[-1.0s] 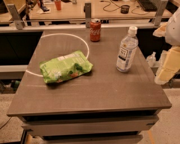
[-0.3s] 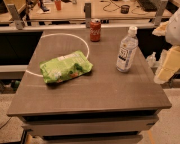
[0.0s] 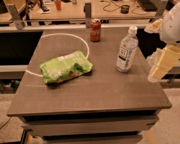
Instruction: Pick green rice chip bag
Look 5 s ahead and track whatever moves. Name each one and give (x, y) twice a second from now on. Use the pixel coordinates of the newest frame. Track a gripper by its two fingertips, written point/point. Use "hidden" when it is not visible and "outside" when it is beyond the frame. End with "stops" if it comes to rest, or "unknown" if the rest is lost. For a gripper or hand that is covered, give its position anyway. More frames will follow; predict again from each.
robot gripper: (152, 80)/(145, 30) (142, 75)/(132, 23) (135, 71)/(122, 17) (121, 67)/(107, 16) (106, 66)/(92, 21) (94, 69)/(78, 29) (87, 71)/(71, 34) (81, 72)/(68, 37) (76, 73)/(64, 39) (78, 76)/(66, 46) (81, 80)/(68, 52)

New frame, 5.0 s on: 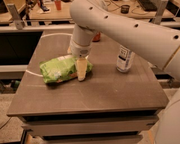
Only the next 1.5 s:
robot gripper: (81, 80)/(68, 52) (81, 79)/(70, 57) (81, 78)/(71, 58) (82, 74)/(73, 56)

